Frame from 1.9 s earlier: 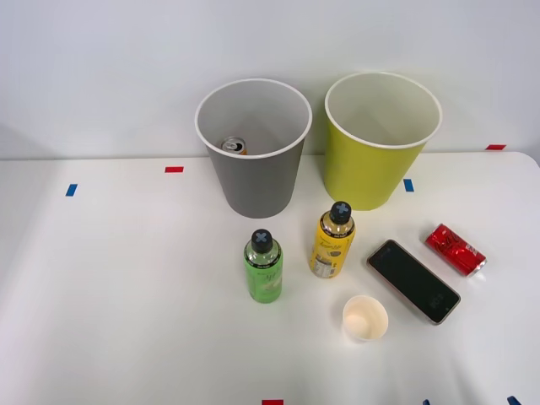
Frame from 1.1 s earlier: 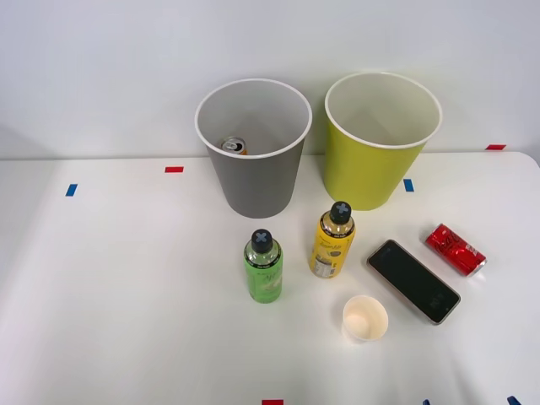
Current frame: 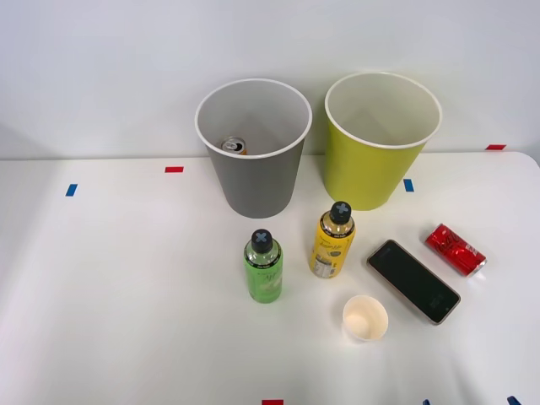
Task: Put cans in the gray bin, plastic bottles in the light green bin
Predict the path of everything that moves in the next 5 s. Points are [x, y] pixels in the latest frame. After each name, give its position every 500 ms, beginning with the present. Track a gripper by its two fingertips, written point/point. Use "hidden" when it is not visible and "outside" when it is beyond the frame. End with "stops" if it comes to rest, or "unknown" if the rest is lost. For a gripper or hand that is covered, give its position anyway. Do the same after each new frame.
robot's right gripper: [432, 403]/[510, 402] [432, 403]/[510, 402] [431, 403]/[508, 401] [436, 360]/[507, 350] [471, 327]/[537, 307] [478, 282]/[538, 259] [475, 261]/[530, 238] [468, 269]/[511, 237] [454, 253]/[496, 224] [442, 251]/[480, 222] [434, 253]/[471, 224]

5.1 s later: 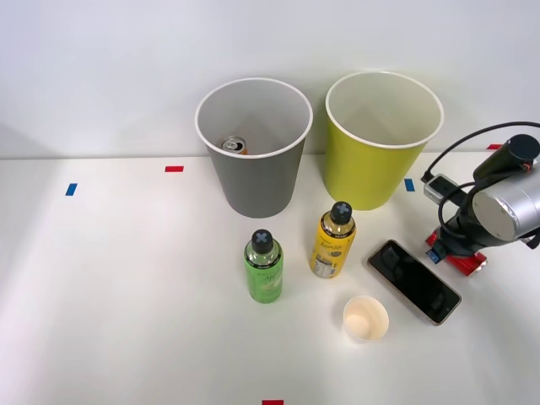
red soda can: [456, 251] [458, 250] [459, 248] [462, 244] [465, 240] [465, 233] [421, 173] [376, 124] [337, 95] [279, 65] [260, 83]
robot's right gripper: [432, 253]/[468, 224] [432, 252]/[466, 225] [444, 243]/[450, 238] [443, 242]/[444, 241] [446, 236]/[448, 235] [452, 228]/[453, 227] [403, 175]/[404, 174] [395, 63]/[396, 62] [345, 65]/[347, 64] [272, 46]/[273, 46] [252, 57]/[254, 56]

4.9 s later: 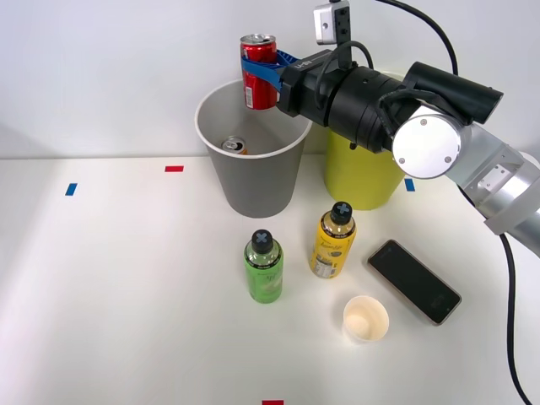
red soda can: [259, 72] [262, 154] hidden hidden hidden hidden hidden hidden hidden hidden hidden
robot's right gripper: [252, 57]/[254, 56] [236, 61]/[272, 46] [264, 52]/[314, 32] [364, 97]/[416, 80] [438, 188]/[502, 178] [452, 239]/[520, 238] [443, 272]/[512, 275] [429, 274]/[494, 275] [420, 326]/[491, 318] [415, 383]/[488, 374] [408, 402]/[481, 391]

